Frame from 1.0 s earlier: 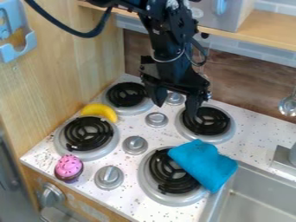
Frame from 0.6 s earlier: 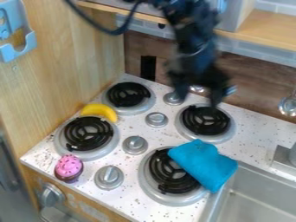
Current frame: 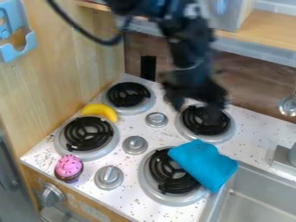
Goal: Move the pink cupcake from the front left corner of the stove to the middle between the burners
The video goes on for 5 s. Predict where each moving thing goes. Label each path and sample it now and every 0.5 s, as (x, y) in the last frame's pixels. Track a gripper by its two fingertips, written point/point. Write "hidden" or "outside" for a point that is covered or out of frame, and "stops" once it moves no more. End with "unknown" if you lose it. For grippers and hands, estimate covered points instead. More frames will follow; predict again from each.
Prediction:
pink cupcake: (69, 169) (69, 169) (69, 169) (69, 169) (69, 169) (68, 168) (77, 163) (100, 154) (123, 144) (140, 129) (149, 126)
black robot gripper: (177, 110)/(212, 123) (113, 125)/(144, 137) (69, 147)/(99, 156) (45, 162)/(74, 167) (42, 167)/(70, 171) (50, 166)/(77, 169) (63, 162)/(90, 165) (84, 153)/(113, 155) (105, 143)/(136, 146) (127, 130)/(153, 130) (136, 126)/(161, 126)

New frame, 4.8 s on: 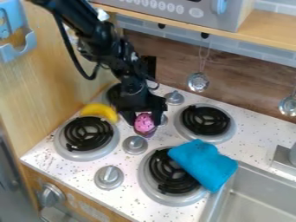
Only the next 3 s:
pink cupcake: (145, 125) (154, 127) (160, 127) (161, 126) (161, 128) (161, 130) (161, 132)
black robot gripper: (132, 125)/(157, 125) (142, 127)/(166, 127) (148, 127)/(172, 128) (149, 125)/(174, 126) (148, 125)/(173, 127) (146, 125)/(171, 128) (145, 125)/(170, 128)

